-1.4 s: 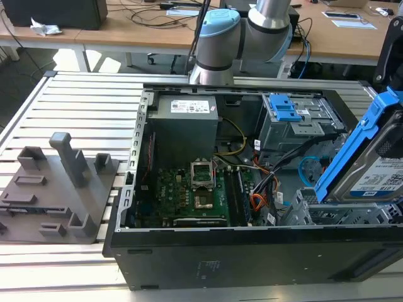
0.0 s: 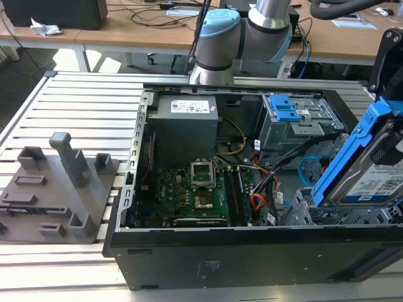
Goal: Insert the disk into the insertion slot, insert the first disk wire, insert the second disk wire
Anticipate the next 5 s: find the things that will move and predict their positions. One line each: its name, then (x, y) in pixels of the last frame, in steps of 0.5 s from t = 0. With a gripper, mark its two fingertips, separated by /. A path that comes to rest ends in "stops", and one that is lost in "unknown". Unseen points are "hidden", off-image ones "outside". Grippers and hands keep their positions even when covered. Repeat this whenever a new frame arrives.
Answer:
hard disk in blue caddy: (386, 161) (385, 162) (383, 164) (382, 166) (381, 168) (379, 169) (378, 171) (377, 172) (376, 173) (375, 175) (372, 177)
gripper: (369, 140)/(383, 158) (368, 141)/(382, 159) (367, 143)/(381, 161) (366, 145)/(379, 163) (364, 146)/(377, 165) (363, 148)/(376, 167) (362, 150)/(374, 168) (361, 151)/(373, 170) (360, 153)/(372, 171) (357, 156)/(369, 174) (355, 159)/(367, 177)

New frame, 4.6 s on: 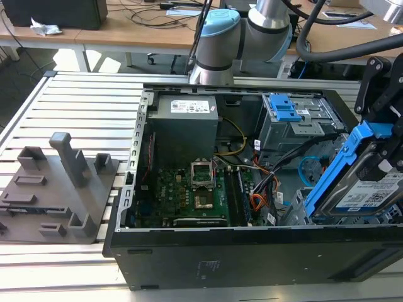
hard disk in blue caddy: (375, 175) (372, 177) (371, 173) (370, 167) (370, 163) (370, 159) (367, 162) (364, 165) (362, 168) (359, 170) (356, 173)
gripper: (357, 157)/(369, 175) (355, 159)/(366, 178) (355, 157)/(366, 175) (354, 150)/(365, 167) (356, 143)/(367, 159) (353, 142)/(364, 157) (351, 145)/(361, 160) (348, 148)/(358, 164) (346, 151)/(356, 167) (344, 154)/(353, 170) (341, 158)/(351, 173)

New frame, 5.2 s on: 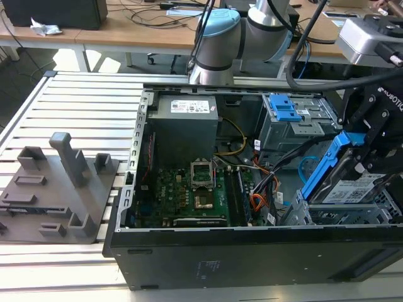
hard disk in blue caddy: (355, 174) (353, 176) (351, 177) (342, 190) (333, 202) (326, 211) stops
gripper: (340, 160)/(349, 175) (338, 164)/(346, 179) (338, 164)/(346, 179) (337, 163)/(347, 180) (337, 162)/(348, 181) (337, 163)/(347, 181) (341, 172)/(341, 172) (343, 172)/(343, 172) (351, 171)/(352, 172) (350, 174)/(350, 175) (348, 179)/(348, 179)

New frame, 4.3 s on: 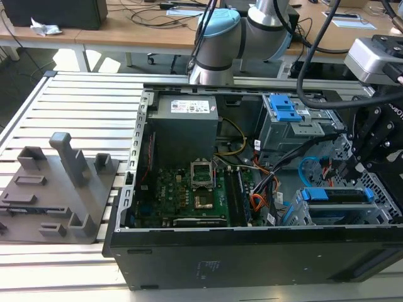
gripper: (351, 173)/(351, 174) (348, 178)/(348, 178) (349, 179)/(350, 180) (350, 179)/(350, 180) (350, 179)/(350, 180) (347, 175)/(353, 184) (341, 163)/(349, 177) (337, 153)/(345, 166) (339, 150)/(346, 162) (337, 154)/(345, 166) (339, 158)/(346, 170)

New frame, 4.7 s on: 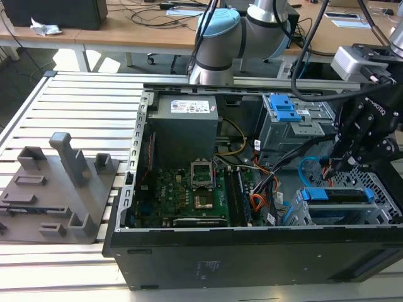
red and orange disk power wire: (327, 175) (328, 174) (328, 174) (328, 174) (328, 173) (329, 174) (331, 176) (333, 178) (334, 179) stops
gripper: (338, 156)/(346, 168) (339, 158)/(346, 170) (340, 161)/(344, 168) (341, 162)/(343, 166) (341, 162)/(344, 166) (343, 163)/(346, 167) (347, 169)/(349, 173) (349, 174)/(352, 178) (350, 177)/(353, 181) (351, 179)/(354, 183) (351, 182)/(354, 187)

